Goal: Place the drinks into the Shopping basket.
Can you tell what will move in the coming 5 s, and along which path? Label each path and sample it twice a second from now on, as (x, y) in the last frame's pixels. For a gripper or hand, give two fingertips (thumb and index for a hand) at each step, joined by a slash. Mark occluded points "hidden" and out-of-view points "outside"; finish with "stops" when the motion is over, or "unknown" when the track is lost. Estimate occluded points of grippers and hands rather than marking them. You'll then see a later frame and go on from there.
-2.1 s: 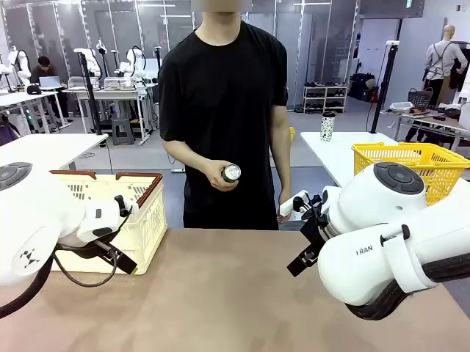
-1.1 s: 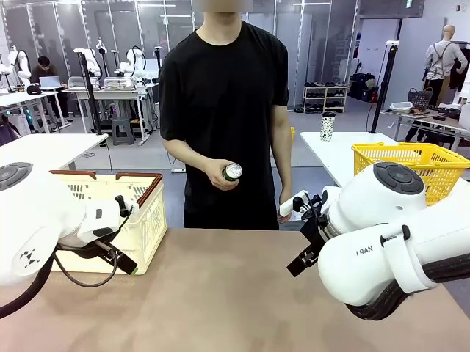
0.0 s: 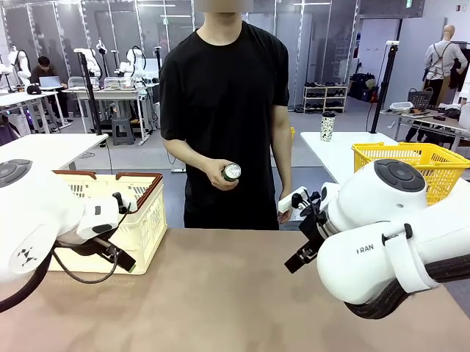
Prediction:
green soda can: (230, 173) (228, 172) (230, 173) (233, 173) (233, 175) (231, 179) (225, 207) (216, 251) (220, 279) (221, 284) (221, 284)
hand on the left: (234, 164)/(238, 181) (231, 162)/(237, 184) (231, 162)/(239, 185) (233, 162)/(241, 186) (233, 163)/(240, 188) (229, 166)/(235, 191) (226, 195)/(225, 220) (224, 242)/(213, 267) (226, 263)/(215, 285) (241, 245)/(232, 259) (258, 219)/(251, 223)
hand on the right: (279, 215)/(281, 223) (280, 214)/(283, 222) outside outside outside (280, 216)/(281, 224) (280, 212)/(282, 220) (281, 205)/(283, 213) (283, 199)/(284, 207) (321, 173)/(325, 178) (367, 142)/(375, 144)
robot's left gripper: (132, 269)/(107, 253) (145, 257)/(113, 249) (161, 241)/(126, 241) (166, 244)/(131, 241) (159, 242)/(124, 238) (106, 244)/(69, 242) (87, 261)/(49, 264) (85, 265)/(48, 268) stops
robot's right gripper: (316, 251)/(291, 269) (304, 229)/(271, 240) (297, 228)/(259, 233) (299, 223)/(261, 230) (303, 224)/(265, 230) (347, 236)/(310, 239) (368, 248)/(332, 247) (369, 253)/(333, 252) stops

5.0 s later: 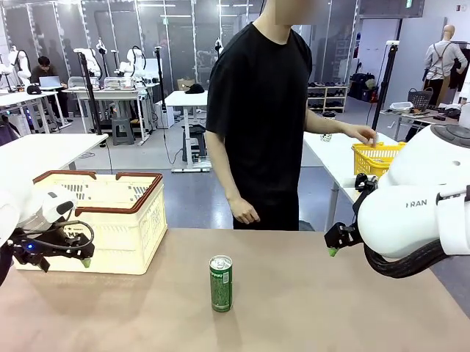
green and white soda can: hidden hidden (344, 138) (287, 152) (246, 165) (233, 163) (225, 163) (230, 163) (244, 163) (257, 164) (272, 164)
hand on the left: (258, 219)/(251, 223) (277, 197)/(273, 202) (290, 161)/(289, 169) (290, 151)/(294, 160) (247, 161)/(253, 170) (232, 158)/(239, 169) (224, 159)/(231, 169) (228, 158)/(236, 168) (243, 158)/(251, 168) (256, 159)/(264, 169) (271, 160)/(279, 170)
hand on the right: (367, 142)/(375, 144) (367, 150)/(379, 153) (335, 129)/(349, 128) (288, 144)/(299, 149) (267, 174)/(273, 179) (267, 199)/(267, 207) (263, 204)/(264, 212) (264, 201)/(264, 209) (273, 202)/(272, 209) (284, 205)/(284, 211) (296, 207)/(295, 213)
robot's left gripper: (86, 265)/(48, 268) (93, 258)/(58, 254) (99, 249)/(74, 228) (98, 253)/(78, 227) (125, 262)/(111, 233) (175, 260)/(171, 229) (215, 269)/(216, 241) (211, 272)/(213, 245) (216, 274)/(217, 249) (219, 276)/(220, 252) (222, 285)/(222, 261)

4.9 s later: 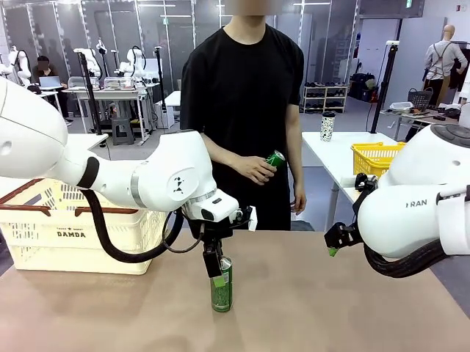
green soda can: (221, 284) (222, 283) (223, 282) (223, 281) (218, 270) (199, 240) (163, 199) (142, 174) (134, 160) (118, 150) (91, 148)
green and white soda can: (269, 164) (283, 165) (286, 166) (286, 167) (281, 168) (279, 169) (280, 169) (280, 169) (279, 170) (284, 184) (300, 217)
hand on the left: (268, 160)/(276, 169) (281, 161)/(290, 170) (283, 162)/(292, 172) (284, 163)/(293, 173) (280, 165)/(289, 175) (278, 166)/(287, 175) (279, 166)/(287, 175) (279, 166)/(287, 176) (277, 166)/(285, 177) (283, 178)/(288, 191) (301, 208)/(298, 226)
hand on the right: (294, 208)/(293, 213) (303, 206)/(302, 212) (303, 208)/(303, 213) (298, 209)/(298, 215) (296, 211)/(296, 217) (294, 212)/(294, 218) (293, 211)/(293, 217) (293, 212)/(293, 218) (293, 213)/(293, 219) (294, 211)/(294, 217) (294, 203)/(296, 210)
robot's left gripper: (222, 283)/(222, 260) (223, 286)/(223, 265) (226, 284)/(226, 270) (227, 279)/(227, 277) (226, 278)/(226, 262) (205, 248)/(204, 231) (166, 195)/(162, 179) (158, 194)/(154, 179) (156, 192)/(152, 177) (124, 141)/(114, 133) (98, 145)/(84, 140)

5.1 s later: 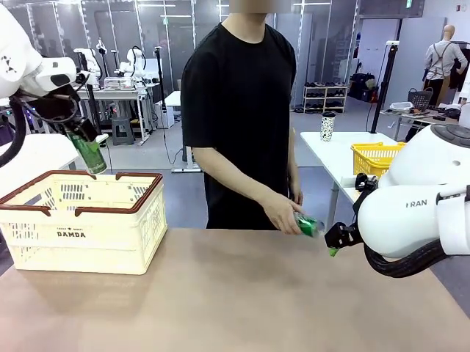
green soda can: (85, 147) (78, 160) (70, 173) (71, 181) (75, 190) (79, 200) (82, 210) (83, 218) (84, 223) hidden hidden
green and white soda can: (303, 224) (325, 250) (347, 277) (355, 287) (356, 287) (358, 285) (361, 283) (363, 281) stops
hand on the left: (305, 213)/(300, 232) (314, 224)/(310, 243) (322, 234)/(320, 253) (289, 227)/(284, 236) (259, 224)/(254, 228) (252, 226)/(248, 231) (246, 224)/(242, 230) (236, 224)/(230, 230) (229, 224)/(222, 230) stops
hand on the right: (295, 202)/(296, 208) (293, 198)/(294, 204) (291, 194)/(292, 200) (294, 194)/(295, 201) (297, 195)/(298, 202) (332, 181)/(337, 183) (390, 158)/(402, 152) (392, 162)/(404, 158) (392, 161)/(404, 157) (389, 153)/(402, 146) (386, 145)/(399, 134)
robot's left gripper: (95, 149)/(80, 144) (75, 172)/(58, 169) (76, 173)/(59, 170) (80, 182)/(64, 180) (84, 190)/(69, 189) (89, 198)/(73, 197) (94, 209)/(78, 208) (96, 217)/(80, 216) (93, 223)/(78, 222) (96, 222)/(73, 220) (93, 216)/(69, 212)

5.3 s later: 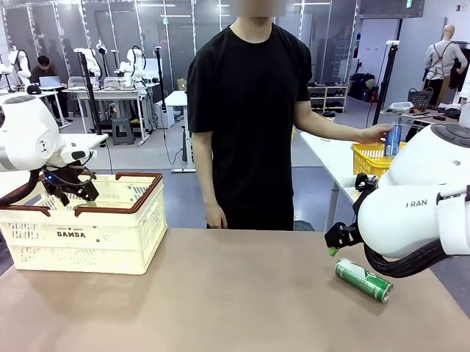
blue drink can: (393, 140) (384, 137) (376, 134) (365, 132) (341, 137) (318, 143) (294, 149) (272, 161) (261, 163) (253, 166) (247, 165)
hand on the left: (225, 224)/(219, 231) (229, 225)/(223, 231) (232, 225)/(226, 230) (240, 220)/(234, 225) (263, 194)/(261, 200) (286, 168)/(287, 174) (299, 148)/(303, 156) (269, 153)/(281, 164) (258, 155)/(269, 166) (250, 158)/(261, 171) (243, 158)/(254, 169)
hand on the right: (384, 141)/(397, 127) (382, 132)/(393, 129) (379, 124)/(388, 131) (373, 119)/(380, 133) (349, 125)/(360, 138) (326, 132)/(339, 143) (303, 147)/(317, 156) (286, 195)/(286, 202) (289, 202)/(289, 209) (277, 201)/(278, 209) (275, 203)/(275, 210)
robot's left gripper: (92, 207)/(68, 203) (90, 198)/(66, 193) (90, 199)/(66, 195) (90, 199)/(66, 194) (87, 190)/(63, 184) (62, 187)/(40, 173) (47, 210)/(37, 187) stops
robot's right gripper: (369, 253)/(333, 252) (369, 253)/(333, 252) (369, 253)/(333, 252) (369, 253)/(333, 252) (369, 251)/(333, 251) (394, 245)/(359, 252) (391, 246)/(361, 258) (390, 246)/(360, 258) (382, 259)/(363, 277) (374, 265)/(357, 280) (370, 274)/(355, 288)

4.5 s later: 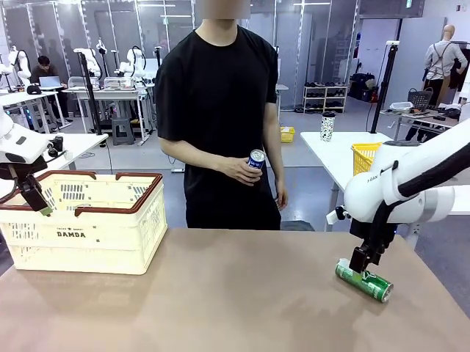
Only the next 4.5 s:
green and white soda can: (364, 280) (364, 280) (364, 280) (365, 279) (362, 275) (357, 254) (356, 247) (338, 248) (287, 249) (261, 262)
blue drink can: (253, 166) (247, 165) (244, 166) (244, 166) (245, 165) (247, 165) (247, 166) (245, 166) stops
hand on the left: (250, 158)/(261, 171) (243, 158)/(254, 169) (240, 158)/(251, 169) (240, 158)/(250, 170) (241, 158)/(252, 170) (243, 158)/(254, 169) (243, 158)/(254, 171) (241, 157)/(251, 170) stops
robot's right gripper: (374, 265)/(357, 280) (370, 274)/(355, 288) (366, 280)/(355, 290) (362, 284)/(358, 288) (364, 279)/(353, 287) (360, 253)/(345, 261) (361, 245)/(344, 254) (346, 247)/(329, 257) (291, 247)/(276, 257) (265, 260)/(251, 270)

